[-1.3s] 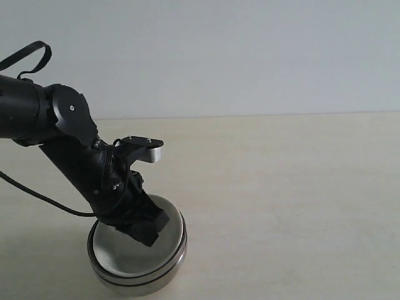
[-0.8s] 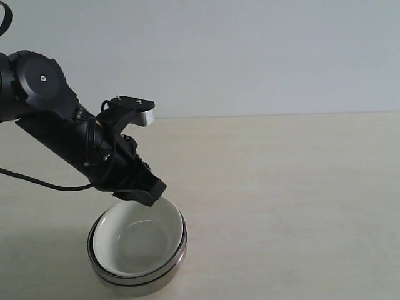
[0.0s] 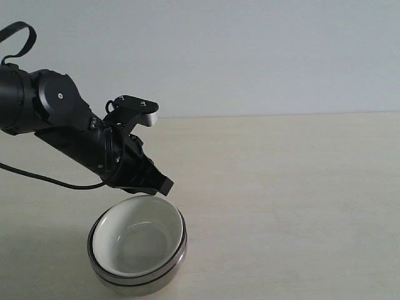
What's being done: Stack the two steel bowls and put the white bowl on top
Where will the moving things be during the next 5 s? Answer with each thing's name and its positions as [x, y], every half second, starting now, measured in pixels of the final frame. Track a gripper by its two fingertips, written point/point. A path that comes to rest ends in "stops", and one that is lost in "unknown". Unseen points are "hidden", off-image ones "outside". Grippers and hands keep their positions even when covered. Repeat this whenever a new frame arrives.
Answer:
white bowl: [137, 238] [137, 238] [137, 238] [137, 238] [137, 238] [137, 238] [147, 228] [160, 217] [164, 213] stops
steel bowl: [137, 244] [137, 244] [137, 244] [137, 244] [137, 244] [137, 244] [147, 235] [159, 223] [163, 219] stops
steel bowl: [138, 254] [138, 254] [138, 254] [138, 254] [138, 254] [138, 254] [148, 245] [160, 233] [164, 229] stops
robot's left gripper: [155, 190]/[157, 191] [156, 190]/[157, 190] [83, 191]/[85, 192] [52, 292]/[54, 292] outside outside [101, 296]/[103, 296] [123, 253]/[125, 253] [100, 250]/[103, 251] [61, 225]/[63, 224] [36, 196]/[38, 196]

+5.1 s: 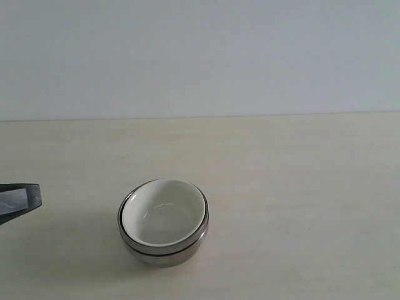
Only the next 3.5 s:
robot's left gripper: [36, 196]/[38, 195] outside outside outside outside outside stops

